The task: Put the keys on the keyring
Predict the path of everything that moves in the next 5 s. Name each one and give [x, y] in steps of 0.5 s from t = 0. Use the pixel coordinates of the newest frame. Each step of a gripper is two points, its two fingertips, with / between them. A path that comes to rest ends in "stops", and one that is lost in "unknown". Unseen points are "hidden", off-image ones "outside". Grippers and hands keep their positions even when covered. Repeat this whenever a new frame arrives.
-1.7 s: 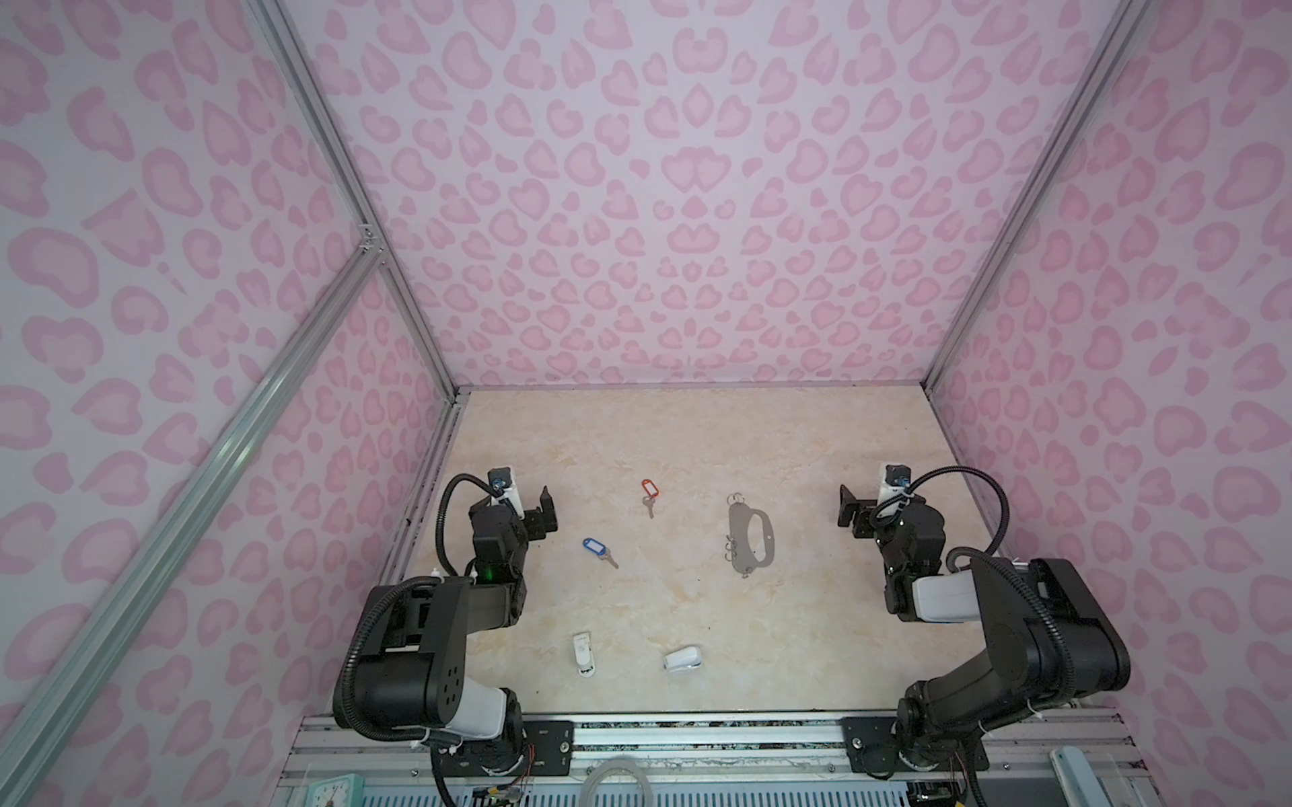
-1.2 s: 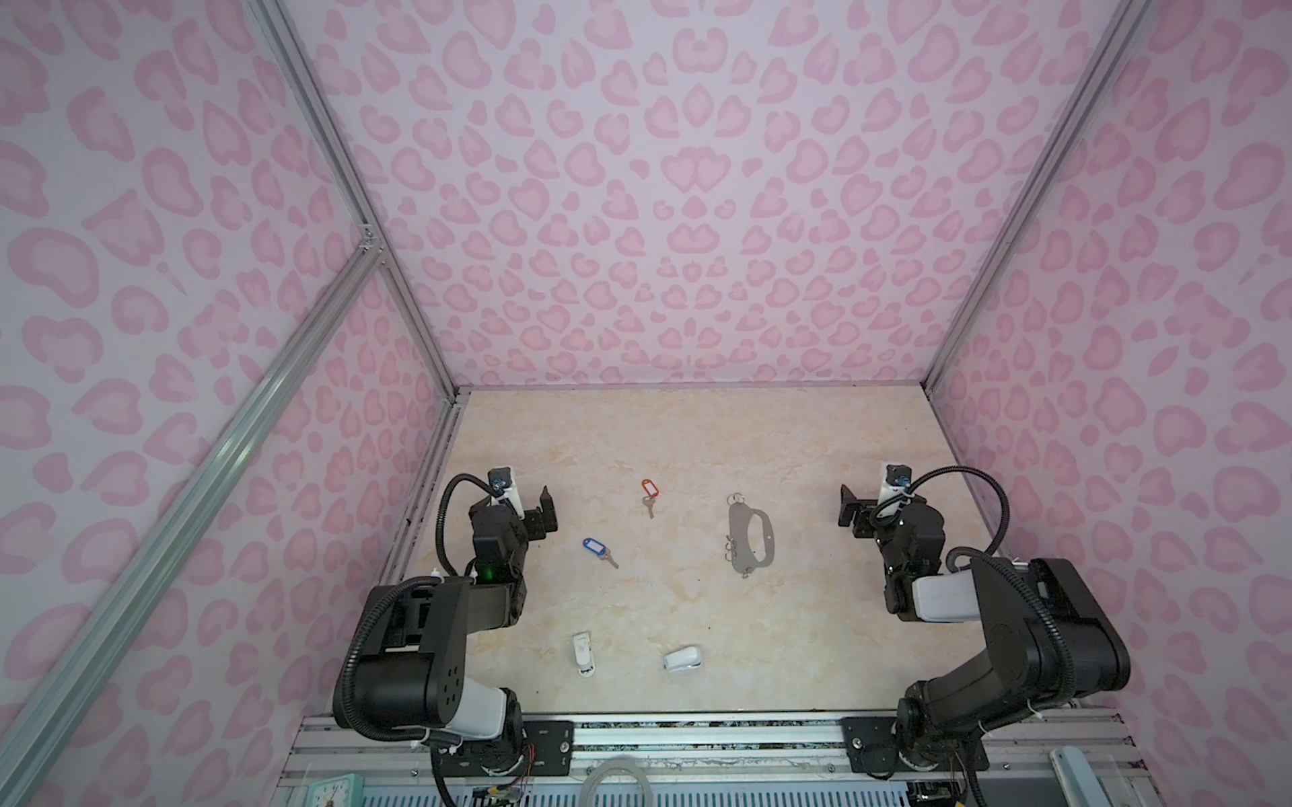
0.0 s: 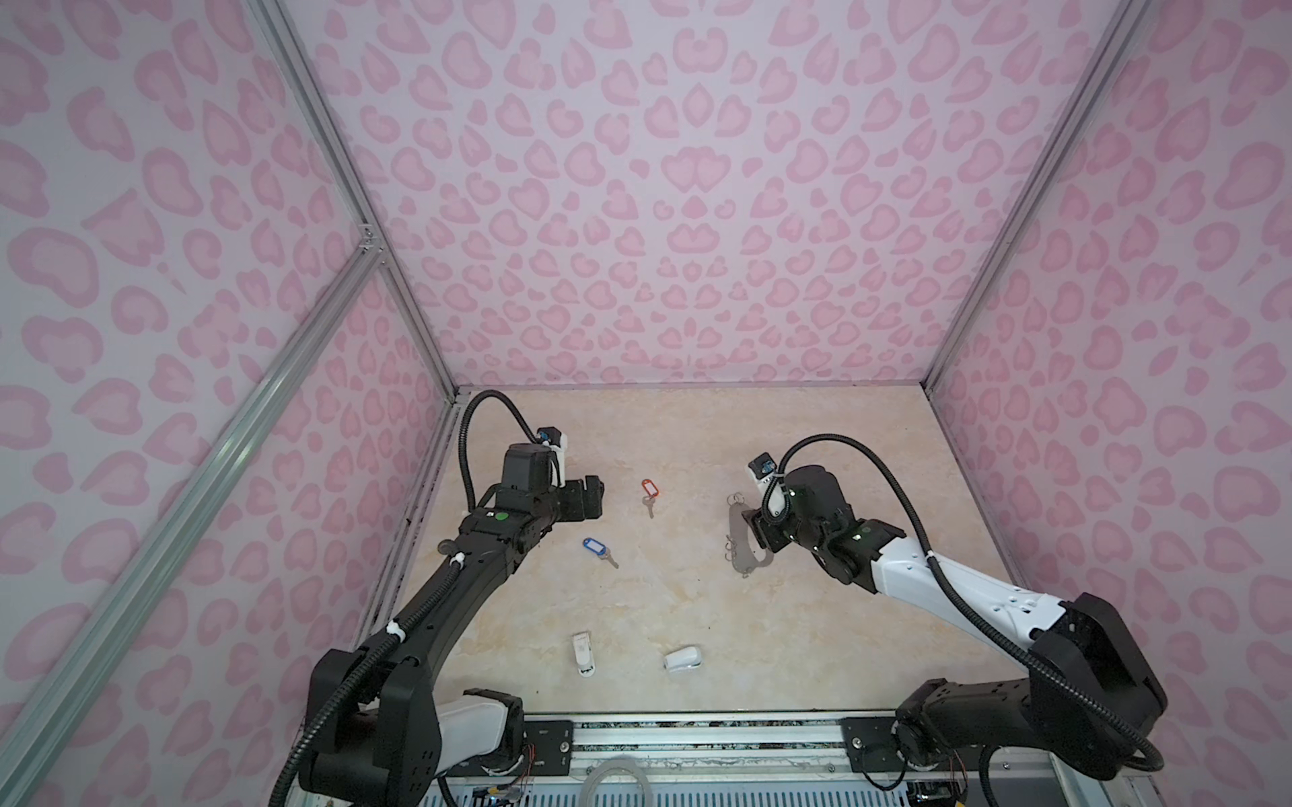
grey metal keyring holder plate: [747, 537] [747, 537] [747, 537] [747, 537] [746, 537] [739, 535] [725, 554] [725, 552] [728, 546] [725, 554] [729, 568]
robot's left gripper: [557, 488]/[602, 487] [556, 489]/[601, 487] [553, 491]/[598, 490] [553, 491]/[598, 492] [551, 491]/[597, 492] [555, 489]/[598, 491] [614, 486]/[639, 508] [680, 518]/[691, 546] [714, 527]/[719, 547] [726, 526]/[728, 535] [733, 532]/[733, 532]
robot's right gripper: [746, 513]/[774, 495] [761, 551]/[766, 529] [757, 569]/[754, 549] [754, 580]/[750, 562] [748, 573]/[747, 568] [740, 563]/[740, 562] [736, 530]/[736, 529] [733, 528]/[733, 527] [733, 532]/[733, 531] [734, 536]/[734, 535] [738, 537]/[739, 522]

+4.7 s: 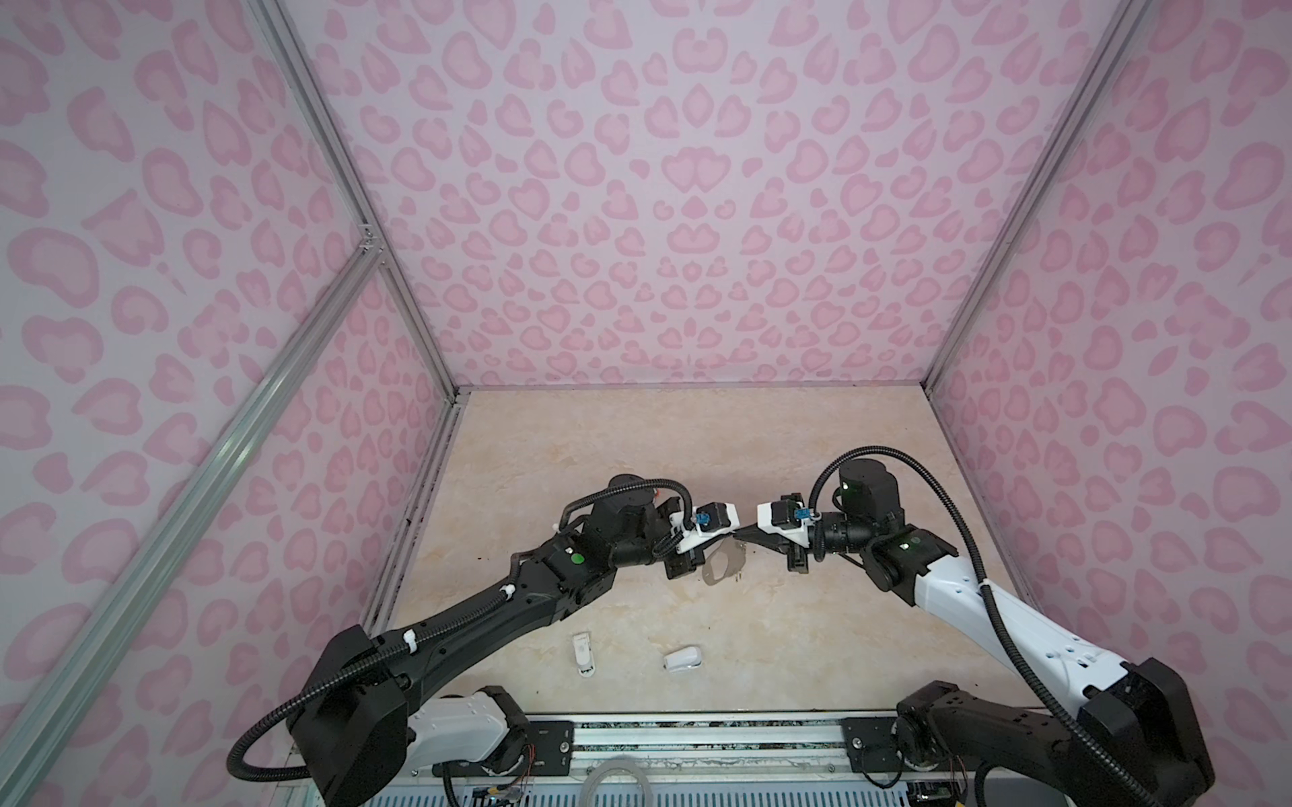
robot's right gripper: [734, 536]/[734, 535] [753, 531]/[757, 513] [760, 545]/[767, 528] [746, 545]/[750, 531] [739, 545]/[743, 534] [735, 542]/[736, 541] [742, 540]/[742, 540] [744, 546]/[744, 546] [743, 554]/[743, 554] [739, 540]/[739, 540] [734, 540]/[734, 540]

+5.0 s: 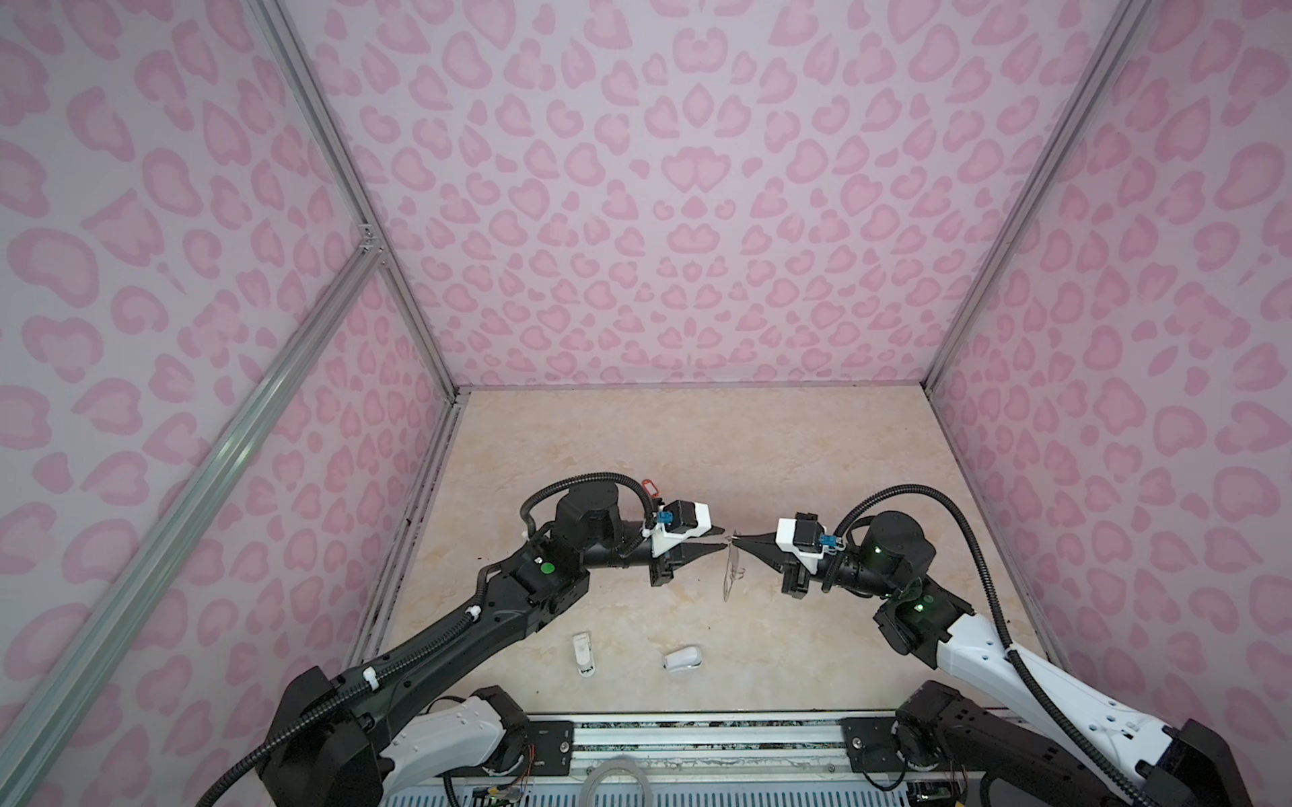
robot's right gripper: [734, 540]/[734, 540] [730, 540]/[731, 537] [754, 543]/[760, 527] [740, 549]/[743, 536] [734, 541]/[734, 540] [732, 538]/[732, 537] [730, 536]/[730, 536] [731, 538]/[731, 536] [750, 553]/[757, 531] [731, 556]/[735, 541] [725, 547]/[726, 542]

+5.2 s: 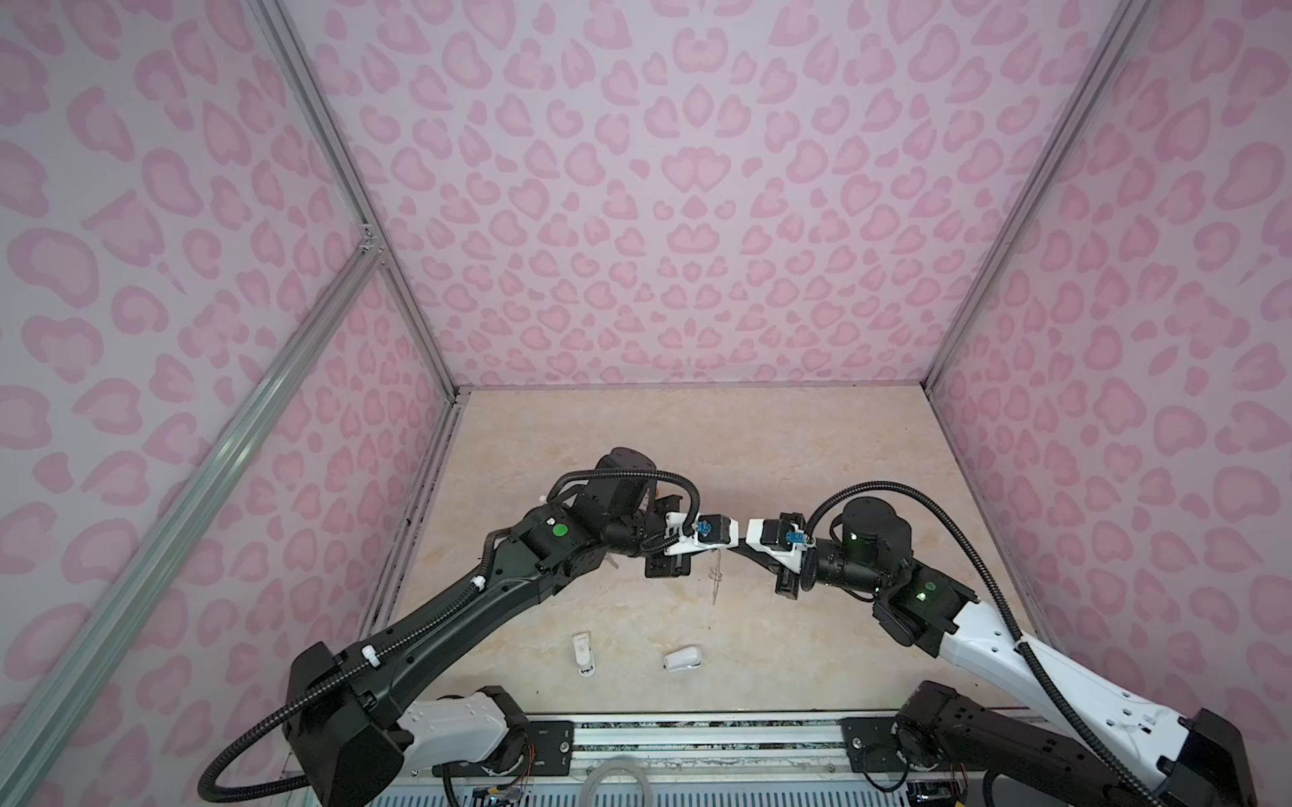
robot's left gripper: [722, 545]/[722, 546] [712, 532]/[713, 546] [713, 531]/[715, 544] [718, 539]/[718, 539] [717, 540]/[717, 540] [712, 548]/[712, 548] [712, 547]/[712, 547] [692, 515]/[696, 538] [702, 527]/[705, 542] [695, 517]/[701, 537] [610, 487]/[630, 496]

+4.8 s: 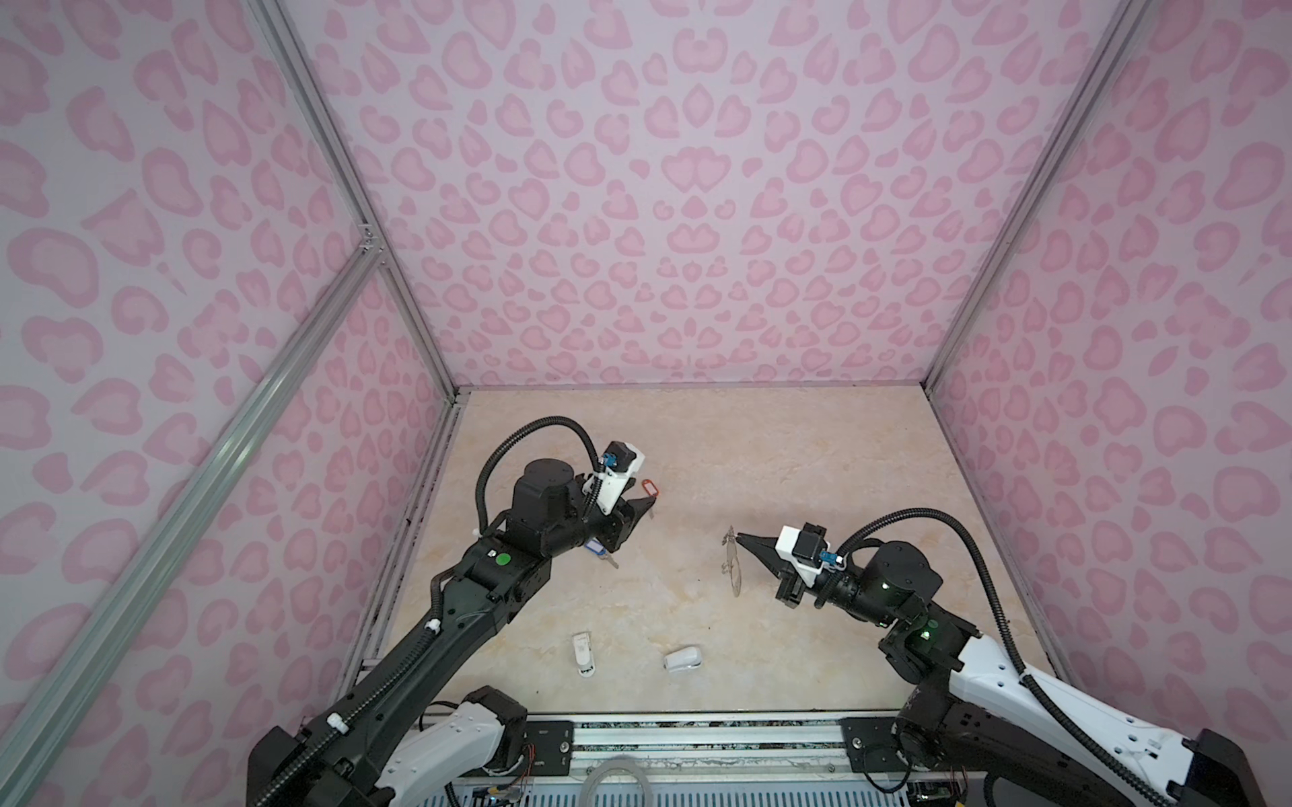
robot's left gripper: [636, 482]/[653, 499] [605, 509]/[625, 511] [626, 497]/[641, 502] [649, 483]/[659, 489] [651, 483]/[659, 488] [649, 494]/[657, 498] [648, 493]/[656, 497] [654, 490]/[657, 492] [653, 492]/[657, 494] [652, 497]/[652, 497] [663, 501]/[664, 501]

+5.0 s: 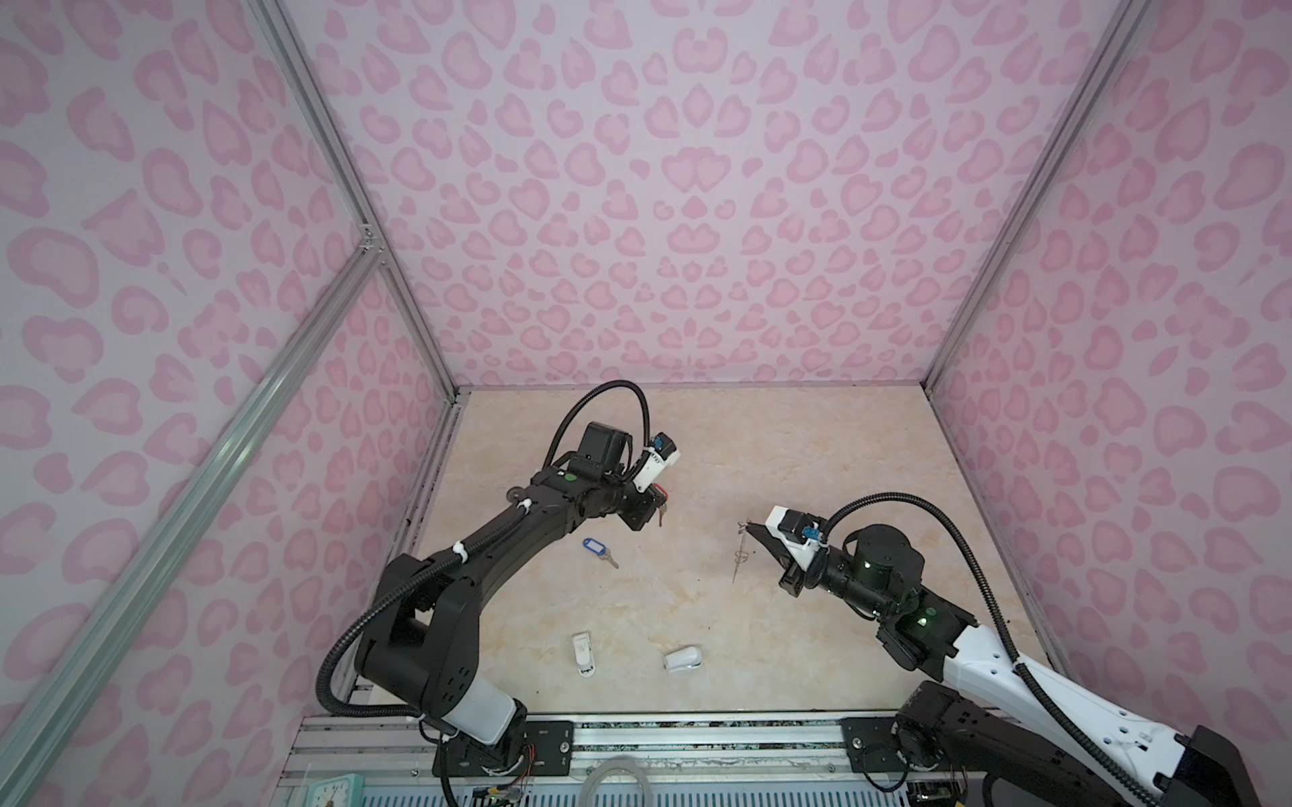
key with red tag: [660, 504] [660, 525] hidden hidden hidden hidden hidden [676, 518] [686, 518] [711, 547] [716, 547]
robot's left gripper: [663, 501]/[664, 501] [669, 520]/[669, 520] [670, 529]/[672, 531] [664, 528]/[671, 535] [665, 530]/[671, 536] [666, 533]/[671, 537] [669, 535]/[669, 536] [677, 512]/[677, 512] [689, 521]/[689, 521] [708, 539]/[708, 539] [718, 539]/[718, 539]

